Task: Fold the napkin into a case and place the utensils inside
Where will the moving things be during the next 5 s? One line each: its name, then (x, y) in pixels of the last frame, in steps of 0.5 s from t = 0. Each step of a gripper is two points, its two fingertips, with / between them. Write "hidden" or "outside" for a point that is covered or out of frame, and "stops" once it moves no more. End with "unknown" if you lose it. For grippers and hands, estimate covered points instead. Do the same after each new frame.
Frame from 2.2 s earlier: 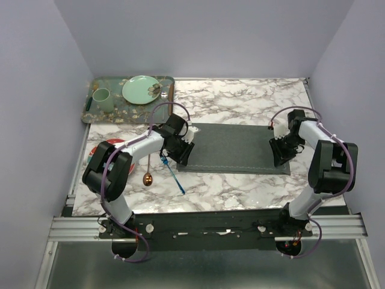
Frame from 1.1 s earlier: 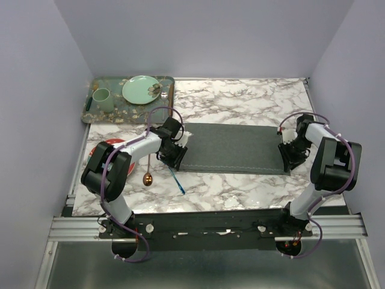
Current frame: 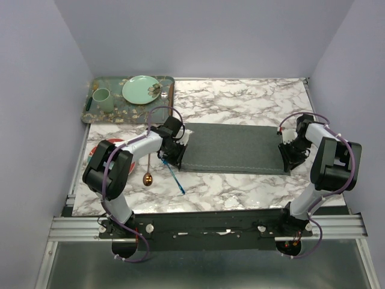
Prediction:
robot's right gripper: (286, 171)/(291, 169) (286, 171)/(291, 169) (286, 171)/(291, 169) (286, 171)/(291, 169) (287, 170)/(292, 169) (284, 162)/(290, 159) (285, 169)/(291, 166) (287, 170)/(290, 169) (287, 168)/(291, 167) (290, 166)/(290, 166) (293, 164)/(293, 164)

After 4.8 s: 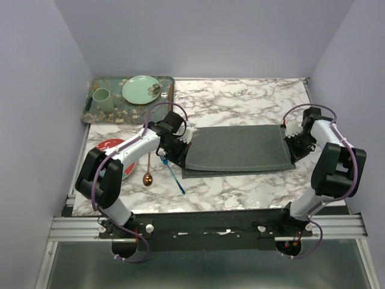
robot's left gripper: (184, 168)/(184, 168) (184, 172)/(184, 172) (184, 178)/(184, 178) (175, 144)/(189, 155) (196, 101)/(211, 109) (220, 120)/(229, 115) (223, 127)/(229, 120) (210, 132)/(215, 124) (199, 134)/(205, 126) stops
robot's right gripper: (293, 162)/(293, 162) (293, 165)/(293, 165) (292, 167)/(292, 167) (288, 146)/(304, 140) (272, 78)/(281, 77) (230, 106)/(234, 113) (227, 118)/(231, 128) (228, 118)/(232, 129) (227, 118)/(232, 129) (219, 116)/(224, 126) (216, 120)/(220, 131)

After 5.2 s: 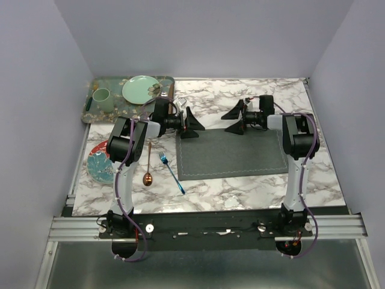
dark grey napkin: (233, 152) (232, 152) (229, 152) (227, 157) stops
robot's left gripper: (198, 135)/(204, 128) (197, 135)/(203, 129) (194, 135)/(201, 129) (193, 135)/(200, 130) (203, 141)/(210, 138) (200, 140)/(208, 136) (192, 137)/(200, 133) (206, 133)/(213, 128) (207, 132)/(213, 125) (196, 130)/(202, 123) (188, 121)/(201, 123)
robot's right gripper: (222, 119)/(225, 130) (244, 116)/(247, 127) (253, 119)/(258, 130) (257, 131)/(262, 142) (256, 125)/(258, 135) (256, 132)/(260, 144) (264, 131)/(269, 143) (266, 131)/(272, 140) (267, 138)/(276, 146) (267, 138)/(276, 146) (273, 126)/(281, 130)

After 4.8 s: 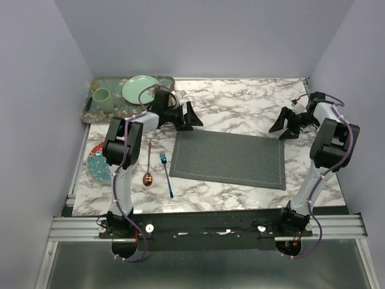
dark grey napkin: (228, 158) (228, 158) (228, 158) (227, 157) (227, 157) (227, 157) (227, 157) (229, 157) (238, 159) (248, 161) (249, 161)
robot's left gripper: (193, 128)/(203, 124) (177, 133)/(191, 136) (187, 134)/(200, 138) (178, 132)/(191, 134) (166, 140)/(181, 143) (170, 149)/(180, 151) (175, 149)/(178, 150) (177, 149)/(177, 149) (201, 141)/(201, 141) (246, 152)/(246, 152) (228, 143)/(239, 143)
robot's right gripper: (269, 131)/(279, 138) (276, 130)/(279, 131) (277, 139)/(278, 139) (281, 137)/(283, 137) (278, 127)/(289, 129) (277, 146)/(288, 149) (277, 148)/(289, 150) (277, 151)/(288, 153) (277, 150)/(287, 153) (273, 149)/(280, 153) (269, 148)/(275, 152)

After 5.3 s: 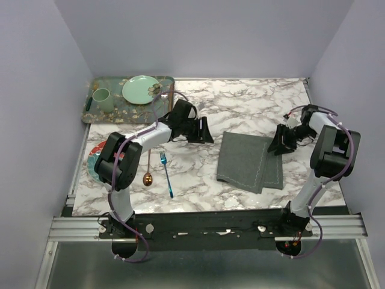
robot's left gripper: (205, 142)/(214, 141) (185, 140)/(193, 139) (184, 143)/(192, 142) (184, 143)/(192, 142) (184, 143)/(192, 142) (184, 143)/(192, 142) (184, 143)/(192, 142) (184, 143)/(192, 143) (184, 144)/(192, 143) (183, 144)/(193, 143) (181, 146)/(194, 145)
robot's right gripper: (268, 151)/(274, 154) (254, 141)/(261, 143) (257, 147)/(263, 148) (256, 161)/(262, 163) (259, 163)/(259, 163) (264, 161)/(264, 161) (261, 161)/(266, 162) (261, 163)/(263, 163) (262, 162)/(262, 162) (268, 154)/(268, 154) (273, 152)/(273, 152)

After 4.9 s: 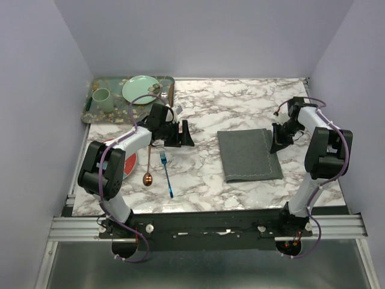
dark grey napkin: (249, 155) (250, 154) (250, 154) (250, 154) (250, 155) (238, 156) (232, 157) stops
robot's left gripper: (181, 145)/(194, 145) (181, 146)/(194, 145) (180, 146)/(194, 145) (180, 146)/(194, 145) (179, 142)/(191, 142) (171, 138)/(184, 137) (174, 134)/(186, 135) (189, 126)/(199, 129) (195, 130)/(204, 132) stops
robot's right gripper: (272, 152)/(272, 152) (276, 152)/(276, 152) (275, 153)/(275, 153) (272, 151)/(280, 153) (270, 154)/(275, 155) (257, 157)/(257, 158) (258, 142)/(265, 144) (255, 127)/(261, 129) (252, 127)/(257, 129) stops

